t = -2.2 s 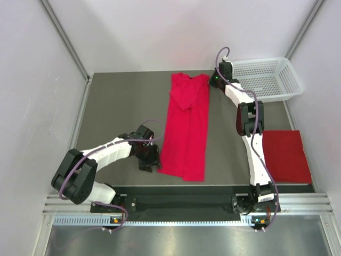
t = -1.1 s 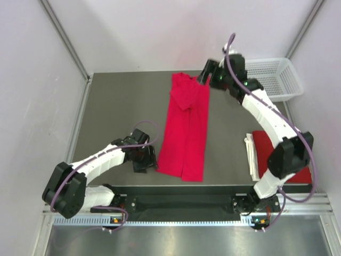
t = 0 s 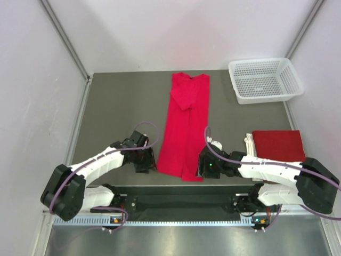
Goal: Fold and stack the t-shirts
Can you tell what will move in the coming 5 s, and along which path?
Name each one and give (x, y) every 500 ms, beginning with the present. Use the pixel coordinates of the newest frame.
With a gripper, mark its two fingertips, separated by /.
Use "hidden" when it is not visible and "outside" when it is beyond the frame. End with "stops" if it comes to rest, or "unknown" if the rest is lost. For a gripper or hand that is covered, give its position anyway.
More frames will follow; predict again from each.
bright pink-red t-shirt: (186, 129) (186, 129) (186, 129) (187, 129) (187, 129) (187, 129) (187, 129) (187, 130) (187, 131) (187, 128) (188, 122)
robot's left gripper: (149, 172)/(157, 170) (150, 172)/(158, 170) (151, 170)/(156, 169) (151, 171)/(159, 169) (155, 172)/(160, 170) (154, 168)/(162, 166) (156, 172)/(161, 170) (159, 173)/(159, 173) (160, 175)/(160, 175) (163, 171)/(163, 171) (173, 152)/(173, 152)
robot's right gripper: (197, 174)/(205, 175) (199, 175)/(204, 176) (199, 176)/(202, 176) (203, 176)/(203, 176) (204, 177)/(204, 177) (205, 177)/(205, 177) (205, 178)/(205, 178) (206, 178)/(206, 178) (208, 179)/(208, 179) (206, 176)/(206, 176) (207, 152)/(207, 152)

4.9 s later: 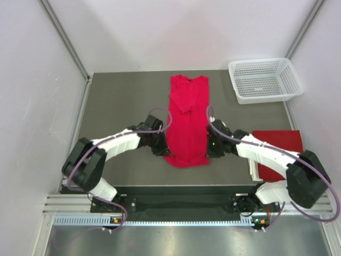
bright pink-red t-shirt: (188, 123) (189, 114) (189, 109) stops
robot's left gripper: (171, 155)/(171, 155) (174, 126)/(174, 126) (172, 110)/(172, 110) (170, 106)/(170, 106) (170, 104)/(170, 104) (170, 104)/(170, 104) (163, 101)/(165, 100) (173, 111)/(174, 111) (175, 106)/(176, 106) (173, 102)/(174, 102) (160, 100)/(166, 97)
robot's right gripper: (207, 156)/(207, 156) (204, 129)/(204, 129) (207, 114)/(207, 114) (207, 110)/(207, 110) (207, 106)/(207, 106) (208, 105)/(208, 105) (210, 104)/(211, 104) (202, 106)/(203, 106) (200, 107)/(201, 107) (202, 109)/(204, 110) (207, 124)/(213, 124)

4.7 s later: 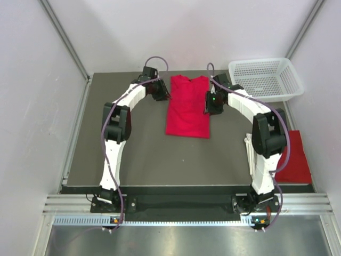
bright pink-red t-shirt: (189, 107) (189, 107) (189, 107) (189, 107) (188, 115) (186, 124) (185, 126) (185, 126) (185, 126) (187, 129) (189, 132)
robot's left gripper: (167, 99)/(170, 97) (159, 120)/(164, 117) (162, 129)/(168, 127) (168, 132)/(168, 132) (167, 140)/(167, 140) (163, 157)/(165, 156) (159, 162)/(165, 159) (161, 161)/(166, 158) (163, 159)/(165, 158) (164, 158)/(164, 158) (163, 165)/(165, 164)
robot's right gripper: (204, 114)/(209, 114) (207, 132)/(212, 133) (206, 133)/(210, 134) (207, 137)/(209, 137) (211, 145)/(211, 145) (211, 158)/(213, 158) (211, 159)/(217, 161) (207, 155)/(212, 159) (208, 155)/(212, 158) (211, 157)/(211, 157) (214, 164)/(214, 164)

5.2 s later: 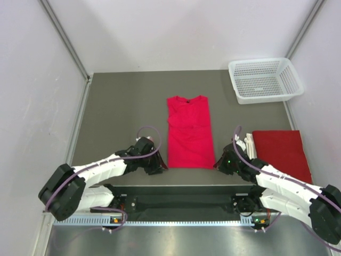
bright pink-red t-shirt: (190, 134) (190, 134) (190, 135) (189, 135) (189, 129) (189, 122) (189, 116) (188, 113) stops
robot's left gripper: (162, 171)/(167, 169) (167, 167)/(172, 164) (171, 166)/(171, 166) (167, 167)/(167, 167) (173, 152)/(173, 152) (169, 122)/(169, 122) (169, 99)/(169, 99) (170, 97)/(170, 97) (162, 96)/(166, 93) (176, 101)/(179, 99) (172, 98)/(175, 97)
robot's right gripper: (214, 166)/(214, 166) (214, 167)/(214, 167) (215, 167)/(215, 167) (214, 164)/(214, 164) (215, 151)/(215, 151) (216, 122)/(216, 122) (210, 99)/(210, 99) (207, 96)/(208, 96) (206, 100)/(213, 102) (203, 118)/(211, 119) (205, 126)/(206, 126)

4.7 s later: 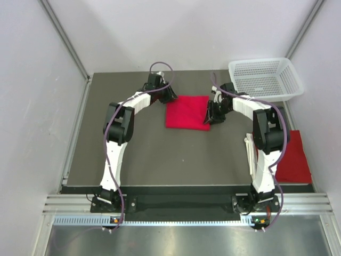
bright pink-red t-shirt: (188, 113) (188, 113) (188, 113) (188, 113) (187, 118) (184, 127) stops
robot's left gripper: (174, 100)/(177, 98) (171, 99)/(174, 97) (161, 109)/(167, 107) (166, 123)/(170, 121) (166, 128)/(166, 128) (158, 141)/(160, 140) (160, 118)/(163, 117) (170, 115)/(172, 114) (170, 113)/(172, 112) (167, 109)/(170, 107) (164, 110)/(168, 108)
robot's right gripper: (204, 124)/(208, 124) (204, 125)/(209, 126) (205, 124)/(211, 125) (203, 124)/(208, 125) (206, 130)/(206, 130) (202, 144)/(206, 144) (204, 126)/(212, 127) (205, 119)/(209, 119) (205, 117)/(205, 117) (205, 115)/(207, 116) (208, 111)/(219, 113)

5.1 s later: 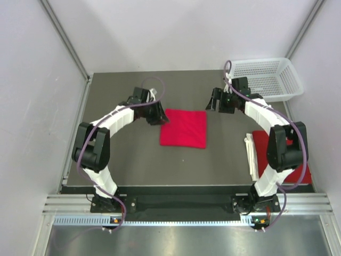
bright pink-red t-shirt: (183, 129) (183, 129) (183, 128) (182, 128) (180, 127) (178, 126) stops
robot's left gripper: (165, 123)/(169, 122) (162, 136)/(166, 135) (160, 141)/(164, 139) (159, 138)/(159, 138) (154, 131)/(154, 131) (151, 128)/(152, 128) (141, 119)/(145, 118) (153, 126)/(156, 124) (153, 126)/(156, 125) (172, 130)/(175, 129) (170, 132)/(174, 131)
robot's right gripper: (206, 110)/(218, 111) (204, 114)/(214, 114) (201, 113)/(212, 112) (200, 116)/(211, 116) (196, 114)/(207, 114) (194, 116)/(205, 116) (193, 120)/(204, 122) (194, 123)/(206, 127) (188, 119)/(200, 125) (188, 118)/(199, 125) (188, 122)/(195, 128)

